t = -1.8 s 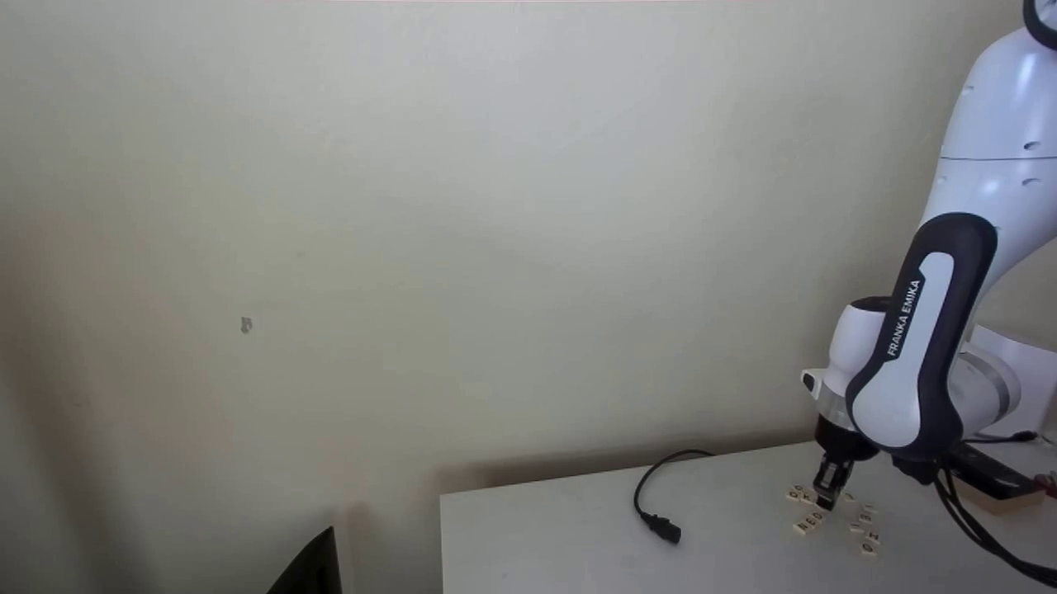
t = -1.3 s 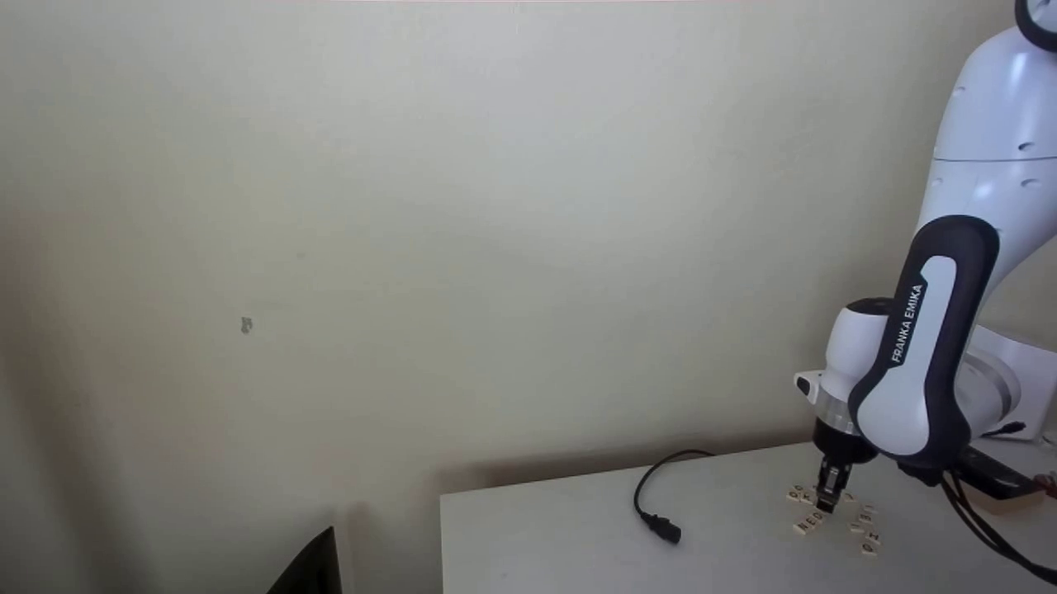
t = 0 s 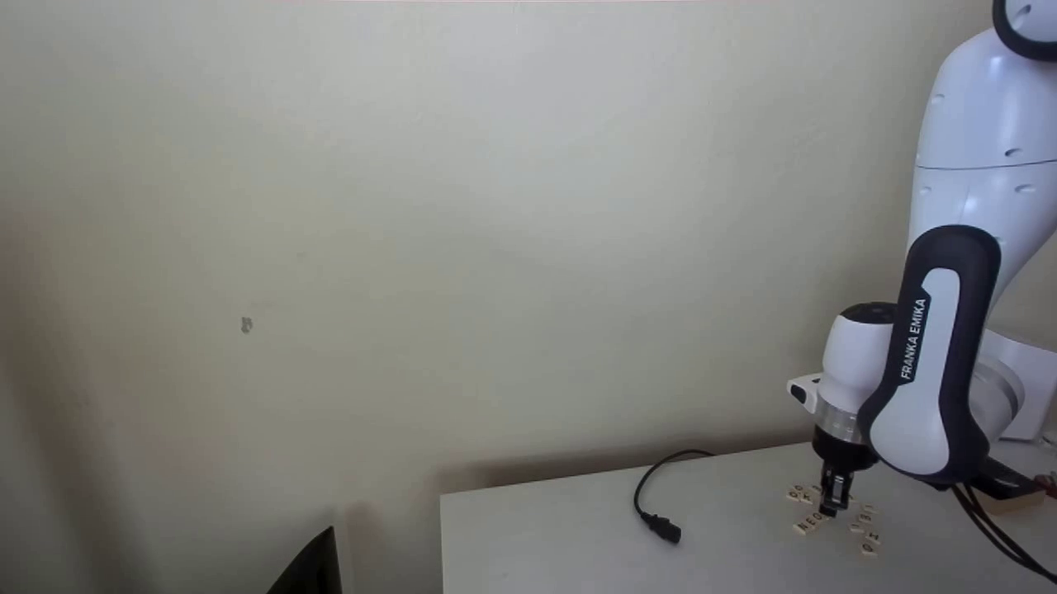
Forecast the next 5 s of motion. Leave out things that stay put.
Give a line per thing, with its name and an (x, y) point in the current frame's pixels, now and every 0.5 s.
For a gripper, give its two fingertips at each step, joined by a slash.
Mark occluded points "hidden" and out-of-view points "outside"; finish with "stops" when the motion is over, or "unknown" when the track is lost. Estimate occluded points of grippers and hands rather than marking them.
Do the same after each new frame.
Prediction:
gripper: (826, 513)/(826, 513) (828, 515)/(828, 515) (832, 509)/(832, 509) (838, 511)/(838, 511) (852, 516)/(852, 516) (856, 524)/(856, 524) (860, 527)/(860, 527) (861, 518)/(861, 518) (868, 514)/(868, 514) (858, 496)/(858, 496) (833, 491)/(832, 491)

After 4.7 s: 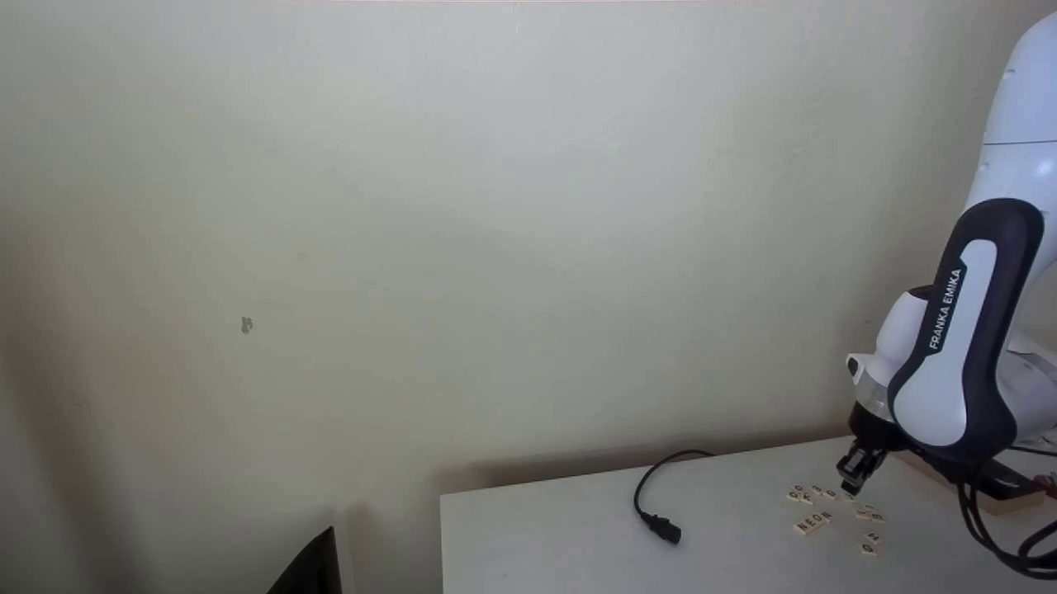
cream letter tile: (793, 495) (793, 495) (793, 495) (790, 493) (772, 489) stops
cream letter tile: (806, 498) (806, 498) (806, 498) (803, 498) (785, 494) stops
gripper: (850, 490)/(849, 491) (823, 490)/(822, 490) (813, 492)/(813, 493) (802, 494)/(802, 495) (785, 490)/(785, 490) (783, 490)/(782, 491) (794, 495)/(794, 495) (802, 495)/(801, 495) (822, 493)/(806, 502) (844, 488)/(810, 506) (855, 487)/(819, 506)

